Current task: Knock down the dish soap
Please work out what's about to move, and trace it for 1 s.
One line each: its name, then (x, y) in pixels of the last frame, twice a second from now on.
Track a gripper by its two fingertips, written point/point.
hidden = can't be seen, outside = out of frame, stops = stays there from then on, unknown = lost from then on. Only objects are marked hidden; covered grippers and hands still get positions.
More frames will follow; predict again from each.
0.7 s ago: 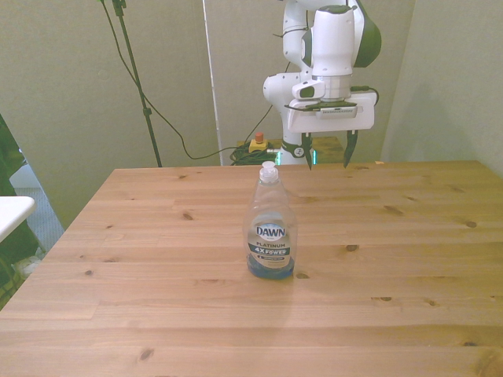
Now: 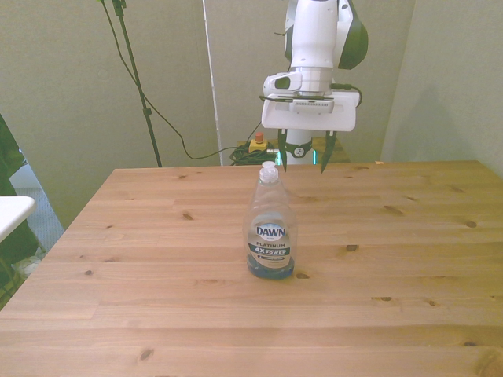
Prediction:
gripper: (285, 168)/(319, 170) (265, 190)/(287, 193) (270, 203)/(277, 204)

